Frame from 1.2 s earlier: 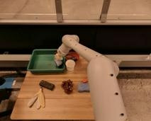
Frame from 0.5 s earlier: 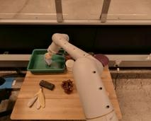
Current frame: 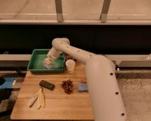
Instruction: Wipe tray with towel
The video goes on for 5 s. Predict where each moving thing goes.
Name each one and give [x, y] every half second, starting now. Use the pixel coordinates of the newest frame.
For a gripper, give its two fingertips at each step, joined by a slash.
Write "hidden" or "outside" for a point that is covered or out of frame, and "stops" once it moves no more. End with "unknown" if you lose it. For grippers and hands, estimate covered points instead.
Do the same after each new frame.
blue-grey towel: [48, 65] [55, 63] [52, 63] [46, 64] [48, 65] [55, 65] [56, 64] [51, 65] [47, 65] [53, 65] [55, 64]
robot's right gripper: [49, 63]/[49, 63] [55, 60]/[56, 60] [54, 57]/[54, 57] [46, 61]/[47, 61] [48, 67]/[48, 66] [57, 64]/[57, 63] [58, 61]/[58, 61] [52, 62]/[53, 61] [48, 65]/[48, 65] [55, 67]/[55, 66] [59, 60]/[59, 60]

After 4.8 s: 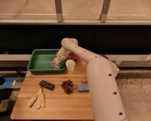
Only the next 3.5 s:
blue-grey towel: [56, 65] [54, 62] [54, 62] [55, 64] [56, 64] [54, 63] [51, 63] [53, 65]
robot's right gripper: [58, 63]/[58, 63] [56, 58]/[57, 57] [50, 60]/[50, 60] [50, 64]/[51, 64] [59, 62]/[59, 62] [55, 58]/[56, 58] [50, 61]/[50, 61] [55, 62]/[56, 61]

